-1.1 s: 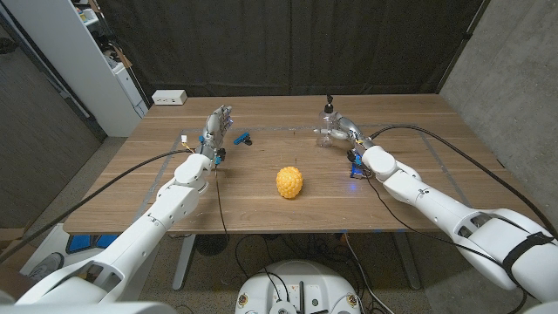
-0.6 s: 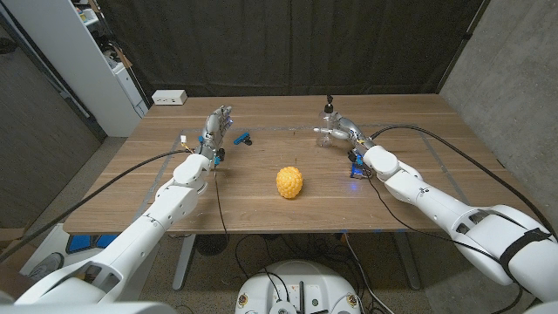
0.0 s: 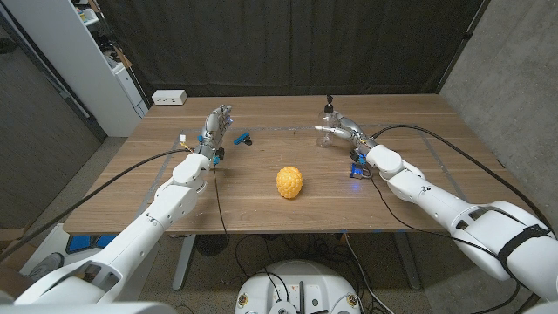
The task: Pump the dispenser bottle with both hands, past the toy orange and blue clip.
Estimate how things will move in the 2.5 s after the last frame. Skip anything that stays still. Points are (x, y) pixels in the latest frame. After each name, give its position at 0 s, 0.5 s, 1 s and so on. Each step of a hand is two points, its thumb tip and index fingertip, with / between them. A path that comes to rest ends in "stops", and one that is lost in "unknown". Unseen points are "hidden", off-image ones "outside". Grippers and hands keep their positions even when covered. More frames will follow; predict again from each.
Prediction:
right robot hand: (315, 127)/(324, 113) (319, 124)/(329, 110) (323, 120)/(333, 108) (331, 116)/(339, 105) (341, 111)/(346, 102) (351, 106)/(353, 99)

